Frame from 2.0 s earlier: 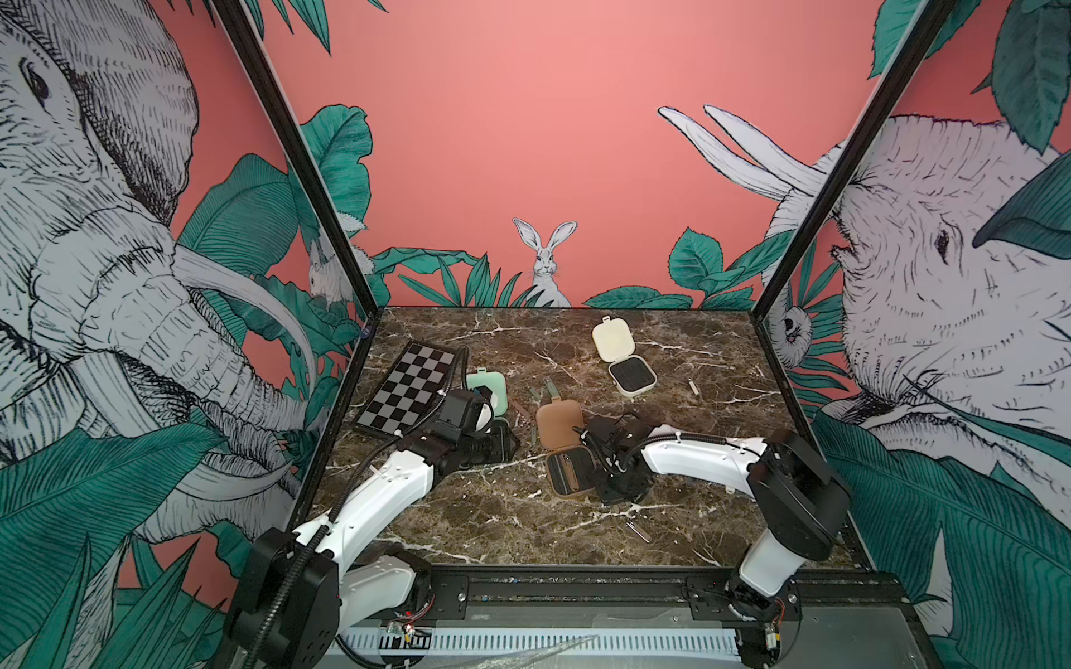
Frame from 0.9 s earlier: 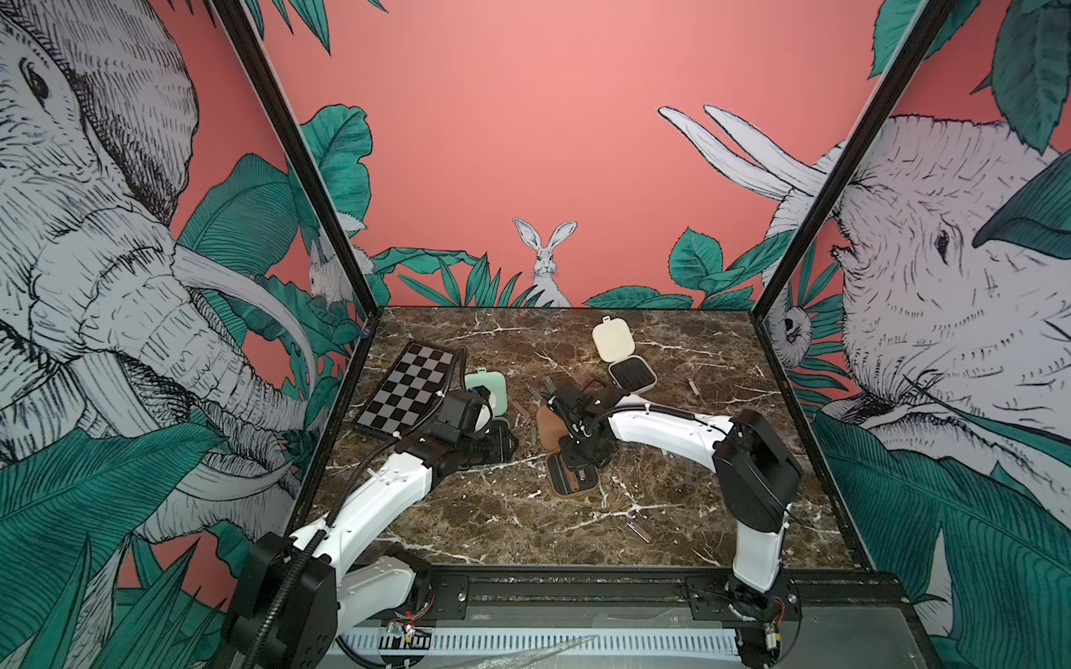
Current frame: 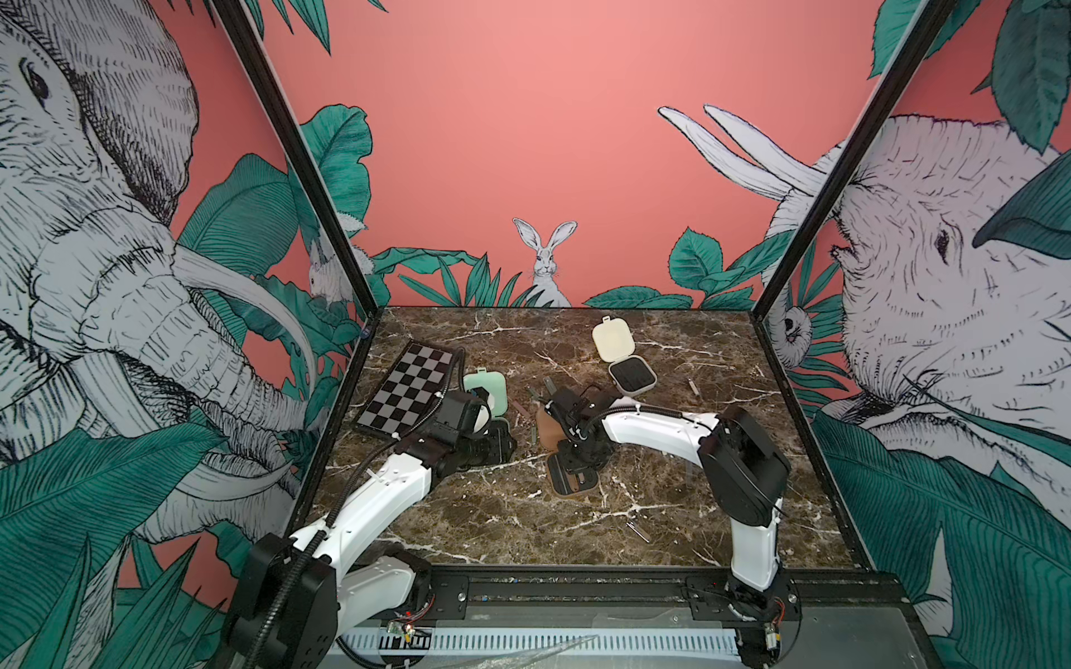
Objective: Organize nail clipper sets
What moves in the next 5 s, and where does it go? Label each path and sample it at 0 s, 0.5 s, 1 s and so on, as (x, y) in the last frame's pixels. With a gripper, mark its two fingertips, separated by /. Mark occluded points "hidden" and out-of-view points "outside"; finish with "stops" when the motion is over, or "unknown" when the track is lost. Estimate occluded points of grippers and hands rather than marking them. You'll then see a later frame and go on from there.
metal nail clipper: (638, 530) (638, 530) (638, 530) (638, 530) (638, 530) (638, 530) (612, 499) (594, 478) (591, 473) stops
right gripper: (572, 473)/(582, 472) (572, 473)/(582, 472) (574, 468)/(584, 467) (617, 503)/(629, 500) (629, 526)/(640, 521) (629, 530)/(638, 527) (604, 498)/(613, 495) (587, 473)/(596, 470) (584, 467)/(592, 463) stops

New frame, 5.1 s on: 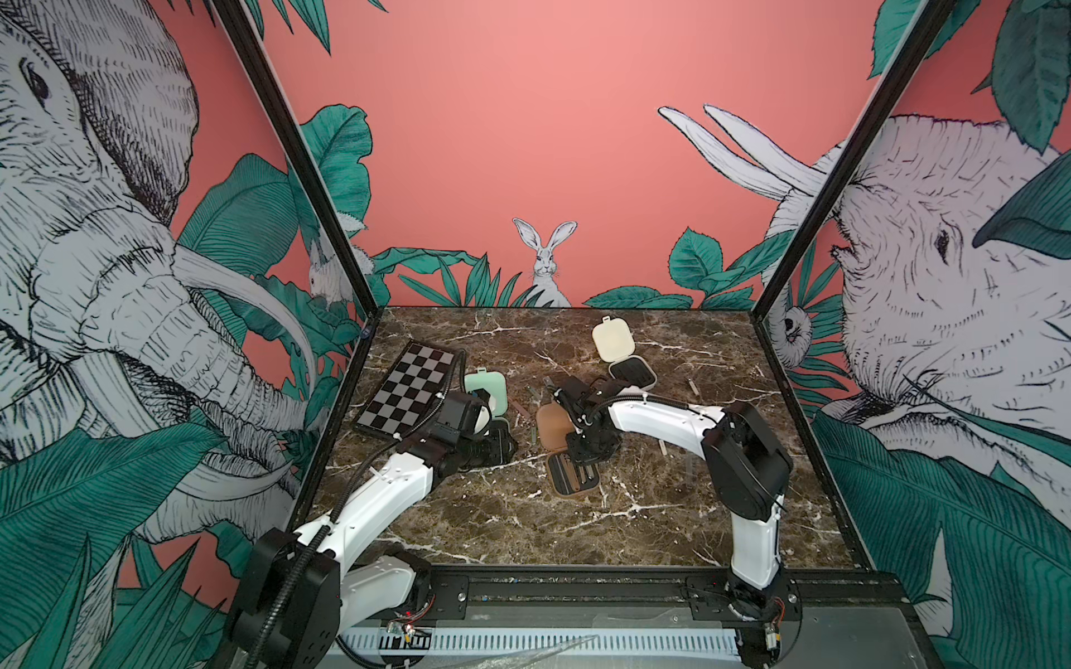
right gripper: (582, 463)/(591, 460) (581, 460)/(591, 457) (577, 450)/(587, 448) (577, 453)/(587, 451) (573, 446)/(583, 444) (564, 453)/(574, 452) (561, 460)/(571, 459) (561, 467)/(571, 463) stops

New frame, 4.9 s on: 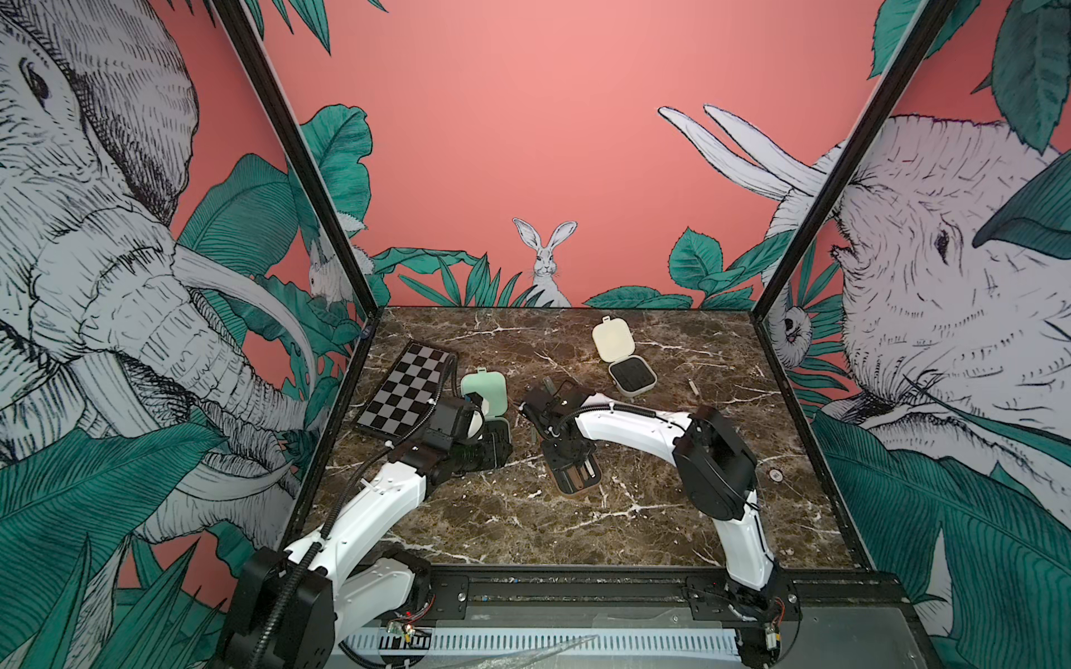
right gripper: (557, 470)/(567, 467) (557, 475)/(567, 472) (557, 472)/(567, 469) (560, 467)/(570, 464) (566, 462)/(576, 459) (573, 454)/(583, 451) stops

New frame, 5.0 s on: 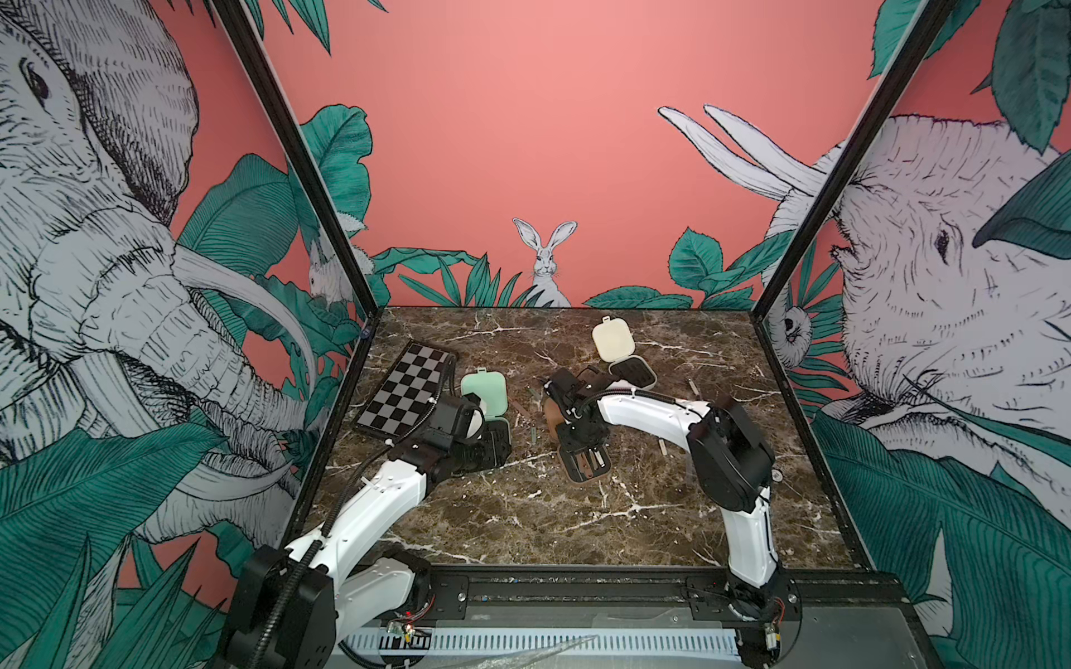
left gripper: (507, 445)/(505, 458) (507, 445)/(505, 458) (507, 445)/(505, 458) (507, 445)/(505, 458) (507, 445)/(505, 458) (507, 445)/(505, 458) (507, 445)/(505, 458) (507, 445)/(505, 458) (507, 445)/(505, 458) (507, 445)/(505, 458) (519, 421)/(517, 435)

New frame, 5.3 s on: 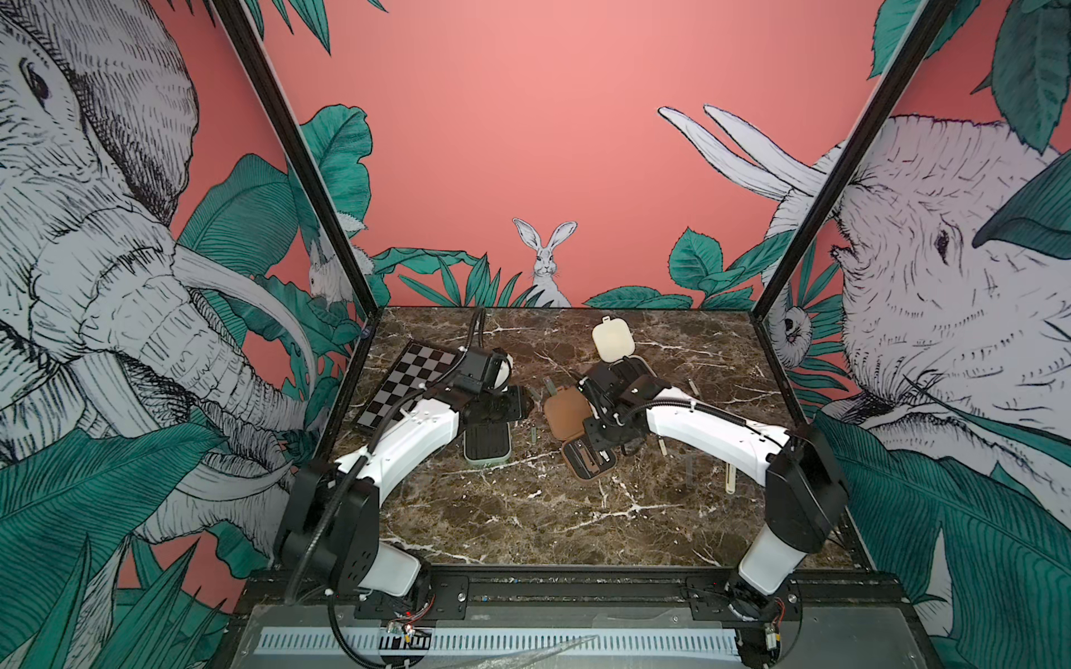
left gripper: (530, 398)/(529, 411) (551, 376)/(547, 388) (562, 386)/(559, 398) (577, 418)/(572, 430) (589, 430)/(583, 441) (591, 431)/(585, 443) (580, 419)/(574, 430) (568, 406)/(563, 417) (572, 412)/(567, 424) (571, 428)/(566, 440) (577, 439)/(572, 451)
right gripper: (597, 448)/(609, 445) (613, 488)/(624, 485) (604, 482)/(614, 478) (606, 468)/(613, 463) (617, 464)/(621, 455) (621, 460)/(622, 448) (612, 456)/(612, 444) (603, 452)/(603, 441) (600, 449)/(600, 438) (604, 448)/(604, 435) (609, 445)/(607, 433)

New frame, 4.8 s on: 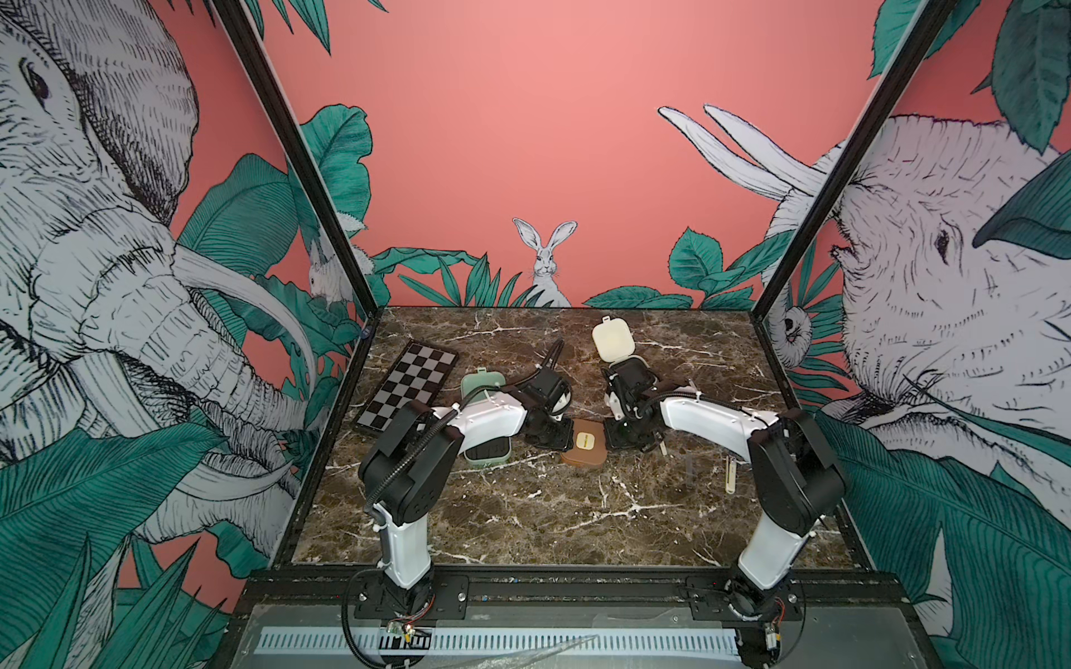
right gripper: (607, 447)/(606, 433) (611, 447)/(610, 436) (613, 450)/(613, 440) (610, 449)/(610, 439) (606, 444)/(606, 434) (602, 440)/(602, 429) (600, 438)/(600, 428) (597, 433)/(597, 423) (592, 419)/(592, 412) (597, 426)/(598, 417) (606, 440)/(607, 430)

